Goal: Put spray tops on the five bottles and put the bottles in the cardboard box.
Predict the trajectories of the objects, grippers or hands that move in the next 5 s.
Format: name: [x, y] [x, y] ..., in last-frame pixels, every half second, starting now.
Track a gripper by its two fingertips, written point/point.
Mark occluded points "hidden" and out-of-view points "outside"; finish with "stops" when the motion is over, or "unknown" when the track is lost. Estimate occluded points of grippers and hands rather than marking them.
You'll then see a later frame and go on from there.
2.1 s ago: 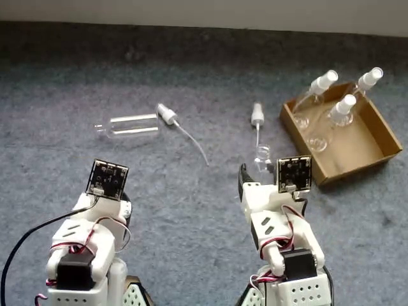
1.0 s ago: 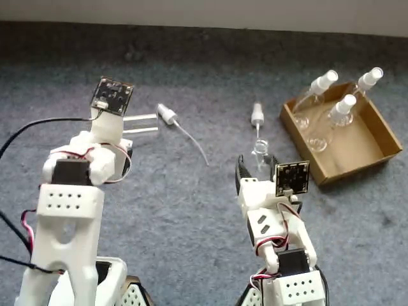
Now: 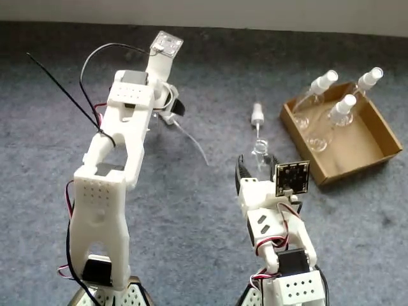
white spray top with tube: [177, 125] [177, 126] [191, 133] [188, 141] [186, 150] [186, 153] [186, 153] [186, 153] [186, 153] [185, 154] [185, 157]
left gripper: [156, 116]/[178, 118] [159, 121]/[180, 126] [177, 121]/[190, 124] [172, 126]/[185, 129] [168, 131]/[180, 134] [165, 126]/[179, 130] [163, 125]/[179, 127] [163, 130]/[182, 132] [165, 136]/[187, 137] [167, 142]/[192, 142] [171, 145]/[192, 147]

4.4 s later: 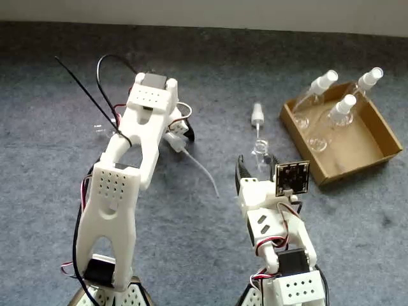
clear plastic bottle: [259, 164] [259, 164] [259, 164] [257, 163] [253, 162] [243, 162] [232, 163] [228, 164] stops
white spray top with tube: [186, 153] [185, 156] [185, 160] [184, 150] [183, 121] [189, 109] [197, 103] [202, 103] [205, 108] [208, 107] [211, 106]
left gripper: [166, 142]/[192, 142] [170, 144]/[192, 146] [175, 147]/[192, 150] [177, 136]/[192, 140] [177, 104]/[193, 107] [181, 92]/[203, 97] [185, 85]/[215, 93] [189, 87]/[221, 96] [191, 95]/[223, 105] [192, 92]/[227, 101] [194, 87]/[230, 96]
right gripper: [242, 155]/[272, 154] [242, 155]/[272, 154] [242, 155]/[272, 154] [240, 153]/[270, 153] [235, 149]/[265, 149] [224, 150]/[253, 146] [213, 152]/[240, 143] [208, 152]/[235, 141] stops

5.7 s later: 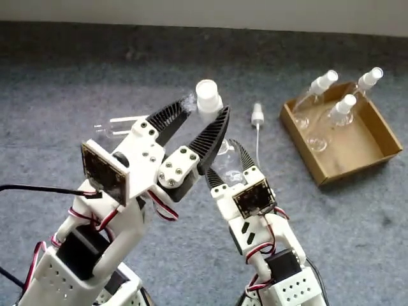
white spray top with tube: [211, 112] [210, 122] [217, 138] [218, 144] [216, 144] [218, 145] [219, 144] [219, 145] [218, 146] [219, 148] [223, 151]
left gripper: [194, 95]/[229, 106] [194, 110]/[226, 119] [203, 128]/[231, 135] [204, 137]/[230, 141] [203, 139]/[229, 141] [204, 139]/[230, 143] [206, 139]/[232, 143] [206, 139]/[232, 144] [205, 139]/[231, 144] [206, 142]/[232, 148] [210, 146]/[236, 152]

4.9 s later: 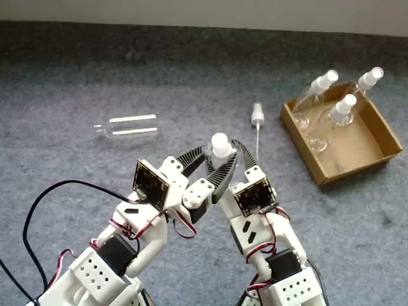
clear plastic bottle: [228, 163] [228, 163] [228, 163] [228, 163] [229, 163] [229, 163] [237, 163] [240, 165] [244, 173] [260, 175] [276, 172]
white spray top with tube: [223, 151] [222, 152] [222, 155] [222, 157] [226, 153] [225, 157] [232, 155] [234, 154] [238, 159] [254, 157] [271, 150]
left gripper: [210, 146]/[237, 152] [209, 147]/[236, 153] [209, 147]/[235, 156] [208, 148]/[235, 158] [215, 144]/[240, 153] [211, 145]/[240, 160] [202, 150]/[232, 165] [192, 159]/[222, 177] [162, 157]/[178, 166] [134, 159]/[142, 162] [124, 172]/[133, 172]
right gripper: [208, 152]/[231, 139] [208, 152]/[231, 139] [208, 152]/[231, 139] [208, 152]/[231, 139] [209, 152]/[233, 139] [208, 152]/[232, 139] [216, 149]/[240, 137] [219, 150]/[243, 138] [224, 160]/[248, 149] [241, 163]/[267, 156] [256, 158]/[284, 153]

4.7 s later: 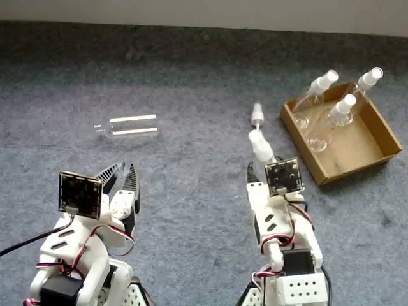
clear plastic bottle: [270, 173] [280, 171] [302, 167] [317, 159] [339, 148] [366, 133] [374, 131] [379, 120] [378, 113] stops
white spray top with tube: [264, 154] [276, 147] [299, 143] [320, 137] [348, 127] [383, 110] [392, 111] [396, 101] [394, 92] [391, 92] [391, 91]
left gripper: [124, 161]/[133, 163] [125, 178]/[133, 178] [128, 184]/[134, 184] [130, 189]/[136, 189] [130, 189]/[136, 189] [131, 191]/[136, 191] [131, 190]/[136, 190] [131, 188]/[137, 188] stops
right gripper: [251, 161]/[277, 157] [259, 156]/[289, 150] [284, 150]/[315, 146] [299, 139]/[333, 142] [323, 127]/[356, 133] [353, 112]/[383, 119] [365, 109]/[391, 118] [372, 100]/[396, 109] [373, 93]/[395, 102] stops

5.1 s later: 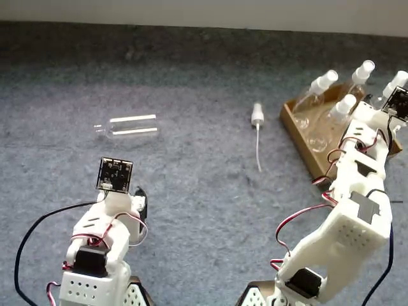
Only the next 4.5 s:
clear plastic bottle: [375, 114] [374, 117] [377, 121] [379, 125] [375, 131] [374, 134] [374, 134] hidden hidden [374, 134]
white spray top with tube: [391, 91] [387, 96] [393, 100] [398, 105] [393, 110] [390, 115] [390, 115] hidden [390, 115] [390, 115]
left gripper: [132, 187]/[138, 187] [132, 187]/[138, 187] [132, 187]/[138, 187] [132, 187]/[138, 187] [132, 187]/[138, 187] [132, 187]/[138, 187] [132, 187]/[138, 187] [132, 187]/[138, 187] [132, 187]/[138, 187] [115, 180]/[120, 179]
right gripper: [370, 94]/[392, 103] [368, 100]/[391, 107] [371, 102]/[393, 112] [372, 107]/[397, 119] [370, 113]/[399, 125] [368, 119]/[400, 130] [364, 126]/[396, 136] [359, 132]/[392, 143] [341, 142]/[376, 148] [284, 135]/[318, 135]

